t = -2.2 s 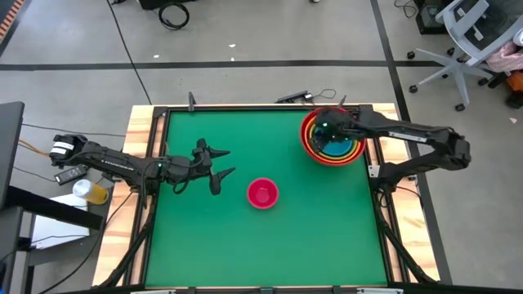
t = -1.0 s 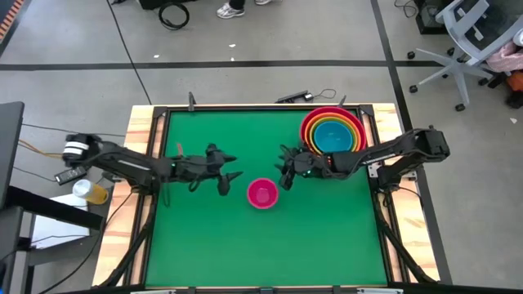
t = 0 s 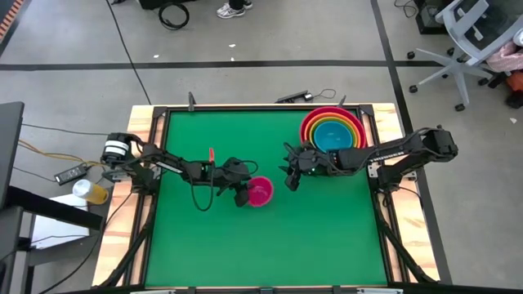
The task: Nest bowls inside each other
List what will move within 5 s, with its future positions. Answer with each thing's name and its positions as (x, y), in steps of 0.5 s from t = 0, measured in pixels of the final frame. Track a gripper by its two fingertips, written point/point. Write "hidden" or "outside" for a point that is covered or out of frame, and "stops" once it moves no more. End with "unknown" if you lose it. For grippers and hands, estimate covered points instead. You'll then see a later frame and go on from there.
small pink bowl: (258, 191) (261, 181) (265, 172) (272, 164) (274, 154) (274, 149) (274, 147) (286, 150) (307, 134) (321, 135) (328, 136)
robot's left gripper: (252, 179)/(255, 186) (256, 169)/(257, 170) (263, 159)/(263, 159) (271, 151)/(272, 152) (272, 139)/(272, 140) (270, 134)/(270, 134) (271, 135)/(271, 135) (270, 133)/(272, 137) (266, 131)/(269, 141) (255, 133)/(258, 143) (252, 131)/(255, 141)
robot's right gripper: (279, 167)/(283, 159) (281, 163)/(283, 155) (283, 154)/(286, 147) (286, 157)/(289, 150) (286, 144)/(290, 137) (282, 139)/(286, 127) (281, 139)/(284, 130) (288, 137)/(289, 136) (307, 128)/(307, 127) (329, 132)/(329, 131) (336, 126)/(337, 126)

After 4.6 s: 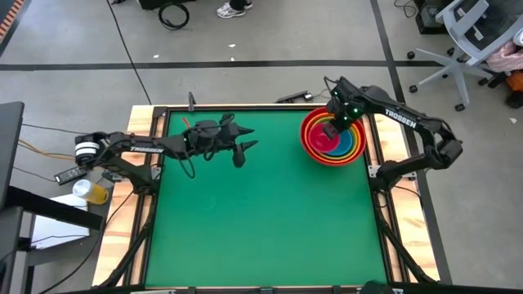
robot's left gripper: (255, 131)/(258, 141) (252, 131)/(255, 141) (251, 133)/(254, 143) (252, 129)/(255, 139) (251, 128)/(255, 138) (251, 127)/(255, 138) (246, 126)/(249, 136) (228, 144)/(229, 149) (223, 170)/(223, 170) (209, 160)/(209, 161) (203, 163)/(203, 163)
robot's right gripper: (329, 132)/(330, 132) (338, 126)/(339, 126) (338, 133)/(339, 133) (337, 132)/(338, 131) (337, 131)/(340, 130) (335, 131)/(344, 128) (333, 126)/(339, 121) (309, 145)/(310, 142) (289, 180)/(289, 179) (304, 169)/(304, 169) (327, 164)/(327, 164)

